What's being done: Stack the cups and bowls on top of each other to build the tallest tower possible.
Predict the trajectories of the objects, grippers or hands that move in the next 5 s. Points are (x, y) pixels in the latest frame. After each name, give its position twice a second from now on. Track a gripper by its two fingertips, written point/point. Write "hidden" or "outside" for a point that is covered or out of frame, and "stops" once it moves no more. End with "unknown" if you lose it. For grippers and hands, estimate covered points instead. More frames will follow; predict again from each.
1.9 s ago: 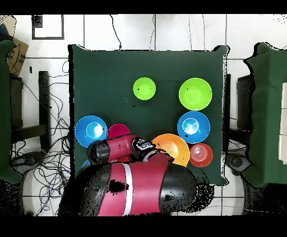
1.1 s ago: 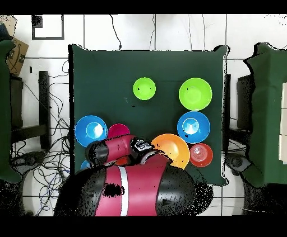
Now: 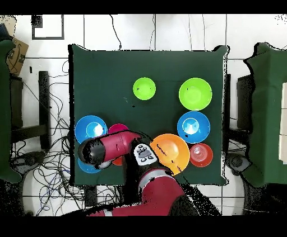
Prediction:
translucent blue bowl: (91, 161) (92, 154) (108, 144) (122, 137) (133, 129) (139, 121) (137, 113) (136, 101) (135, 93) (137, 92) (139, 88)
gripper: (103, 154)/(103, 154) (107, 147)/(107, 147) (121, 136)/(121, 136) (136, 133)/(136, 133) (151, 126)/(151, 126) (153, 117)/(153, 117) (152, 110)/(152, 110) (151, 96)/(151, 96) (148, 88)/(148, 88) (149, 88)/(149, 88) (152, 83)/(152, 83)

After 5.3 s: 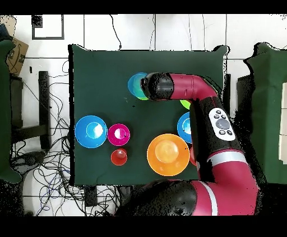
translucent blue bowl: (140, 85) (142, 84) (143, 86) (144, 89) (146, 89) stops
gripper: (153, 81)/(153, 81) (154, 79)/(154, 79) (153, 86)/(153, 86) (156, 87)/(156, 87) stops

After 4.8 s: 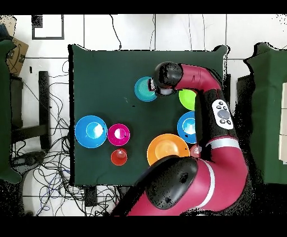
translucent blue bowl: (147, 89) (147, 89) (146, 90) (145, 92) (144, 95) (142, 97) (142, 97) (141, 98) (139, 101) (135, 98) (141, 102)
small green bowl: (147, 89) (147, 89) (146, 90) (145, 92) (144, 95) (142, 97) (142, 97) (141, 98) (139, 101) (135, 98) (141, 101)
gripper: (157, 87)/(157, 87) (157, 89)/(157, 89) (156, 90)/(156, 90) (155, 91)/(155, 91) (153, 95)/(153, 95) (151, 97)/(151, 97) (151, 97)/(151, 97) (150, 98)/(150, 98) (148, 101)/(148, 101) (145, 102)/(152, 102) (145, 107)/(152, 106)

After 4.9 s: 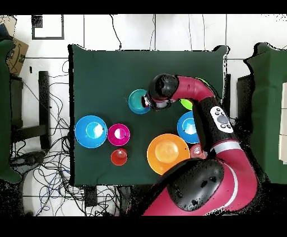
translucent blue bowl: (140, 102) (142, 106) (142, 110) (144, 108) (148, 100) (150, 96) (150, 97) (163, 99) stops
small green bowl: (140, 101) (141, 103) (140, 107) (142, 105) (145, 97) (145, 94) (145, 95) (144, 95) (144, 93) (144, 93) (141, 92)
gripper: (145, 106)/(152, 105) (144, 109)/(152, 107) (145, 106)/(153, 104) (147, 102)/(155, 100) (147, 95)/(155, 93) (143, 93)/(152, 91) (142, 95)/(150, 92) (140, 92)/(148, 90) (140, 88)/(148, 86) (139, 87)/(147, 85) (135, 87)/(143, 85)

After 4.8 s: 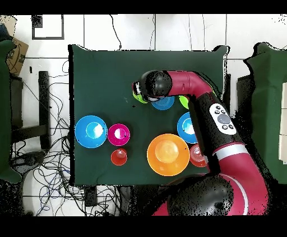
small green bowl: (143, 93) (137, 90) (133, 90) stops
gripper: (138, 87)/(146, 85) (132, 88)/(140, 86) (128, 92)/(136, 90) (127, 95)/(134, 94) (128, 95)/(136, 93) (132, 88)/(141, 86) (134, 90)/(143, 86) (142, 102)/(150, 98) (147, 104)/(155, 99) (146, 106)/(153, 101) (147, 107)/(153, 102)

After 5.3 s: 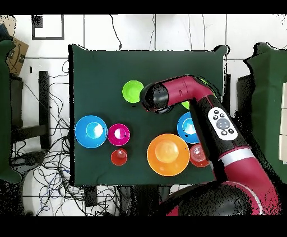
translucent blue bowl: (163, 99) (162, 99) (160, 98) (158, 98) (158, 97) hidden (161, 97) (161, 97) hidden (162, 93) (162, 93)
gripper: (150, 103)/(157, 98) (151, 102)/(158, 97) (143, 107)/(149, 101) (140, 110)/(145, 104) (144, 110)/(150, 104) (150, 105)/(156, 99) (152, 102)/(158, 97) (150, 104)/(156, 99) (150, 107)/(156, 101) (155, 107)/(160, 101) (154, 106)/(160, 101)

